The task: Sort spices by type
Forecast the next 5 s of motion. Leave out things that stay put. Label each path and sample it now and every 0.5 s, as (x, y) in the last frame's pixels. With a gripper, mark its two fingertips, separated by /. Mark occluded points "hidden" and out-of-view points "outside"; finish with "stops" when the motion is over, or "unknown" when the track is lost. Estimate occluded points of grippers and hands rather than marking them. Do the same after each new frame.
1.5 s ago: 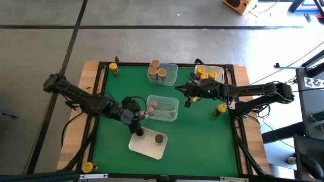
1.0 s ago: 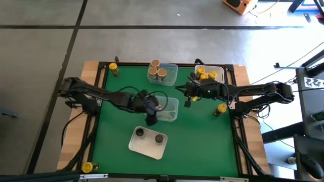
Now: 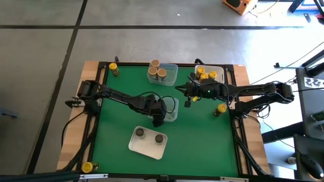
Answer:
robot's left gripper: (159, 108)/(161, 114) (158, 107)/(161, 116) (142, 96)/(147, 105) (120, 90)/(129, 95) (122, 88)/(130, 92) (120, 75)/(128, 80) (115, 68)/(122, 72) (111, 63)/(120, 66) (110, 64)/(119, 65) (110, 64)/(118, 66) (112, 68)/(120, 69)

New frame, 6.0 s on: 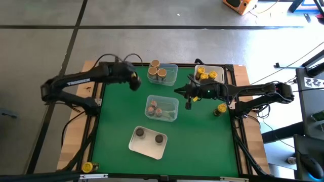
yellow-capped spice bottle: (135, 77) (154, 99) (171, 121) (175, 130) (174, 134) (173, 134) (173, 134) (173, 134) (173, 134) (175, 131) (197, 101)
robot's left gripper: (131, 72)/(136, 77) (151, 94)/(154, 100) (170, 116)/(171, 124) (175, 128)/(175, 135) (174, 127)/(175, 137) (170, 126)/(170, 137) (152, 125)/(152, 137) (148, 128)/(149, 139) (148, 127)/(149, 139) stops
robot's right gripper: (174, 91)/(174, 90) (176, 101)/(176, 95) (191, 116)/(190, 106) (192, 120)/(191, 111) (190, 121)/(190, 112) (187, 130)/(184, 121) (178, 135)/(176, 126) (174, 139)/(171, 126) (172, 141)/(169, 129) (171, 138)/(169, 130) (182, 114)/(184, 106)

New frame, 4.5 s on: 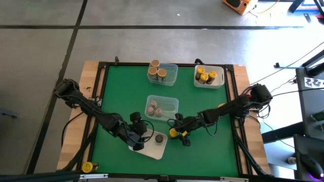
yellow-capped spice bottle: (174, 133) (196, 103) (213, 82) (213, 83) (212, 83) (211, 84) (211, 84) hidden hidden hidden (211, 84)
robot's right gripper: (171, 139)/(169, 131) (181, 116)/(182, 108) (200, 84)/(206, 79) (205, 82)/(212, 78) (205, 81)/(211, 78) (202, 83)/(209, 81) (201, 84)/(209, 81) (202, 81)/(211, 76) (201, 82)/(209, 75) (194, 91)/(200, 82) (207, 116)/(211, 107)

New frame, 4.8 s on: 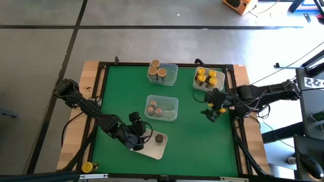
robot's right gripper: (200, 112)/(203, 102) (215, 109)/(222, 100) (219, 109)/(227, 101) (218, 111)/(226, 103) (216, 114)/(223, 106) (217, 113)/(222, 108) (216, 106)/(220, 100) (220, 80)/(227, 76) (223, 75)/(231, 71) (220, 78)/(227, 74) (218, 81)/(225, 78)

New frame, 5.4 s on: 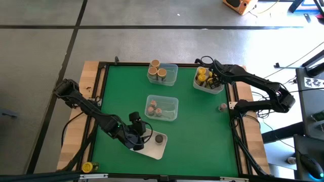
robot's right gripper: (217, 82)/(225, 78) (218, 81)/(228, 76) (217, 95)/(227, 89) (215, 106)/(223, 98) (215, 113)/(222, 104) (220, 118)/(225, 108) (220, 111)/(227, 102) (222, 110)/(228, 101) (223, 110)/(226, 103) (225, 108)/(227, 104) (218, 107)/(220, 102)

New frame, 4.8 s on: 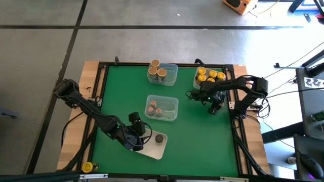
small pink-capped spice jar: (220, 105) hidden hidden hidden hidden hidden hidden hidden hidden (170, 106) (170, 106)
robot's left gripper: (148, 125)/(149, 136) (147, 125)/(149, 136) (148, 125)/(149, 136) (148, 125)/(149, 136) (145, 126)/(147, 138) (145, 126)/(147, 138) (145, 126)/(147, 138) (145, 126)/(147, 138) (145, 127)/(146, 139) (143, 133)/(143, 145) (138, 143)/(136, 156)
robot's right gripper: (221, 107)/(223, 103) (211, 107)/(212, 103) (186, 108)/(187, 103) (172, 111)/(173, 106) (173, 109)/(174, 104) (173, 109)/(174, 104) (173, 109)/(174, 104) (173, 110)/(175, 101) (175, 112)/(175, 100) (180, 113)/(181, 101) (186, 113)/(188, 102)

